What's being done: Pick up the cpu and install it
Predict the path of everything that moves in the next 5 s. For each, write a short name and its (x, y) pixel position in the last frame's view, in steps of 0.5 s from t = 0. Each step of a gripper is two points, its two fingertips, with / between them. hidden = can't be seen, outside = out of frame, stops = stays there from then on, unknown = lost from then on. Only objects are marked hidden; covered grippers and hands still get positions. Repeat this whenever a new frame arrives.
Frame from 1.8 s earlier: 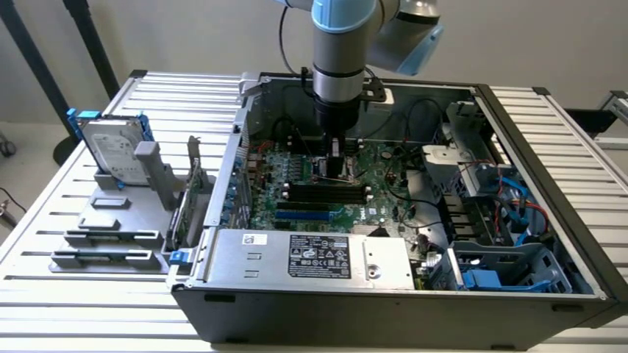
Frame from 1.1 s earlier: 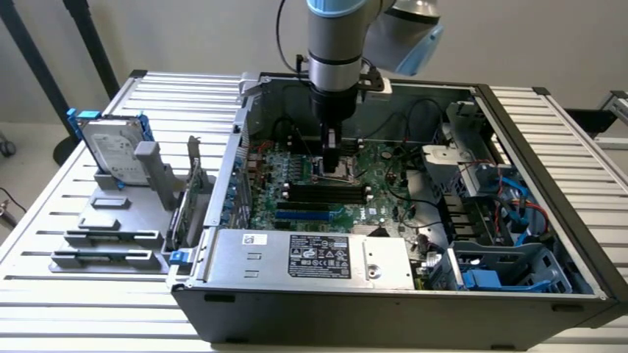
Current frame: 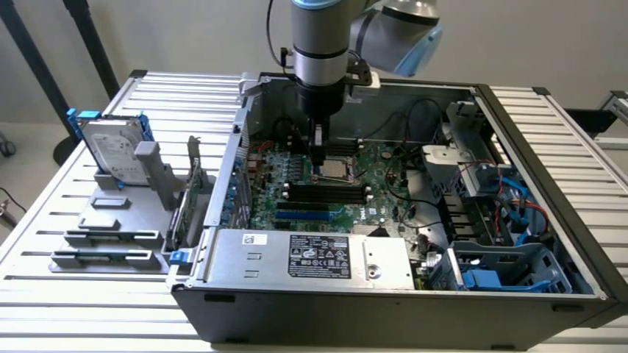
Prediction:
gripper: (318, 165)/(319, 149) (314, 161)/(314, 153) (308, 156)/(308, 156) (308, 156)/(308, 156) (308, 156)/(308, 156) (308, 156)/(308, 156) (310, 155)/(310, 155) (317, 149)/(317, 149) (323, 142)/(323, 142) (333, 142)/(333, 142) (345, 142)/(345, 142)

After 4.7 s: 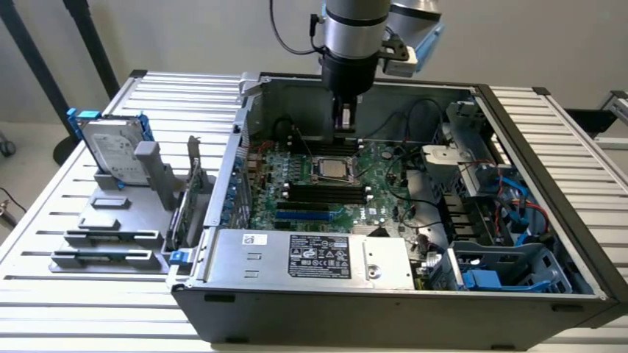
metal CPU socket load plate: (359, 154) (359, 154) (359, 154) (359, 154) (359, 154) (359, 154) (359, 154) (358, 154) (357, 154) (352, 156) (347, 159)
gripper: (338, 142)/(338, 142) (350, 143)/(350, 142) (362, 144)/(362, 143) (373, 145)/(373, 145) (383, 148)/(383, 148) (391, 150)/(391, 150) (390, 149)/(390, 149) (383, 151)/(383, 151) (380, 155)/(380, 154) (373, 154)/(372, 154) (363, 153)/(363, 153)

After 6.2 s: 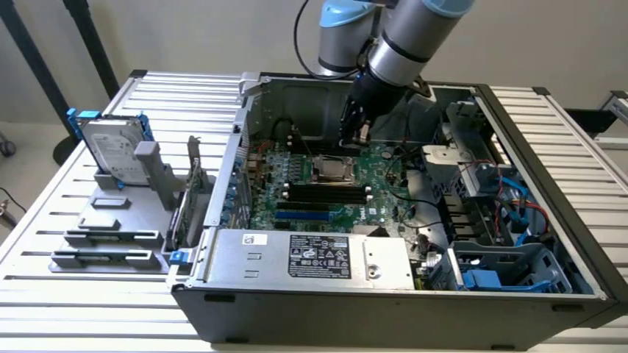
gripper: (338, 151)/(338, 150) (327, 150)/(327, 150) (321, 155)/(321, 155) (316, 159)/(316, 159) (315, 162)/(315, 162) (315, 163)/(315, 162) (314, 164)/(314, 164) (313, 165)/(313, 165) (313, 166)/(313, 166) (313, 165)/(313, 165) (310, 159)/(310, 159)

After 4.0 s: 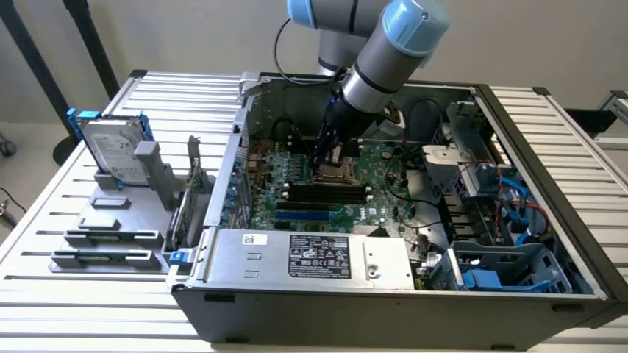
gripper: (313, 166)/(313, 166) (313, 165)/(313, 165) (310, 159)/(310, 159) (301, 157)/(301, 157) (296, 154)/(296, 154) (296, 154)/(296, 154) (296, 154)/(296, 154) (296, 154)/(296, 154) (293, 153)/(294, 152) stops

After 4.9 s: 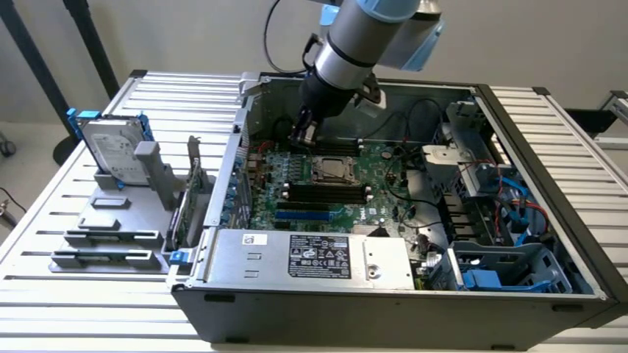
gripper: (292, 149)/(292, 148) (293, 147)/(293, 147) (294, 146)/(294, 146) (294, 145)/(294, 144) (291, 143)/(291, 143) (290, 139)/(290, 139) stops

